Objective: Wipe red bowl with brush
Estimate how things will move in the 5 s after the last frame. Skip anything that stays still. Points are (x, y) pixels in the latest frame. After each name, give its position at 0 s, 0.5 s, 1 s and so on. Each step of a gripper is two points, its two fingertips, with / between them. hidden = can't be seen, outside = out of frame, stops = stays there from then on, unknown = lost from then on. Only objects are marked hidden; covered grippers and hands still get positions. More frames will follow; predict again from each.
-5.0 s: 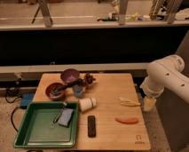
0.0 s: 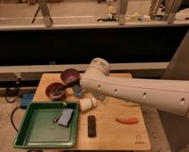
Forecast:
robot's right gripper: (105, 106)/(92, 93) (102, 105)/(85, 92) (92, 99)/(86, 95) (87, 96)/(85, 96) (81, 98)/(80, 97) (80, 99)/(79, 98) (80, 100)/(79, 99) (82, 100)/(79, 98) (84, 95)/(73, 87) (79, 91)/(67, 77) (73, 92)/(63, 77)

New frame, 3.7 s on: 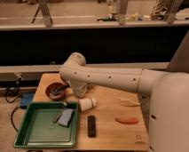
robot's right gripper: (83, 99)/(76, 94) (83, 93)/(70, 81) (76, 91)/(64, 77) (72, 92)/(62, 77) (69, 91)/(61, 76) (68, 92)/(60, 77) (69, 92)/(61, 77) (68, 91)/(62, 80) (69, 91)/(63, 81) (69, 92)/(63, 81) (67, 88)/(65, 85)

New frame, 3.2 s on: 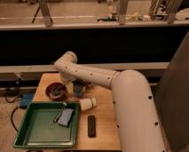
black dish brush: (67, 87) (66, 86) (66, 86) (66, 86) (66, 86) (65, 85) (65, 84) (64, 84) (62, 83) (62, 82) (67, 81)
robot's right gripper: (69, 93)/(61, 78) (68, 91)/(63, 81) (69, 91)/(63, 81) (69, 91)/(64, 82) (67, 87)/(66, 86) (67, 86)/(66, 85) (66, 86)/(66, 85) (65, 85)/(64, 84) (64, 84)/(63, 83) (64, 82)/(63, 82) (70, 82)/(69, 81)

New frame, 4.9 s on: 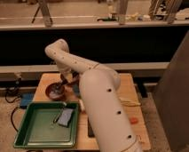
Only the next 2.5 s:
black dish brush: (66, 81) (73, 82) (71, 84) (66, 83) (63, 83) (68, 81)
red bowl: (56, 92) (59, 89) (59, 89) (60, 92) stops
robot's right gripper: (68, 82)/(68, 81) (75, 82)/(75, 81) (73, 85)/(73, 84) (67, 86)/(66, 86) (66, 83)/(65, 83) (71, 82)/(71, 81)

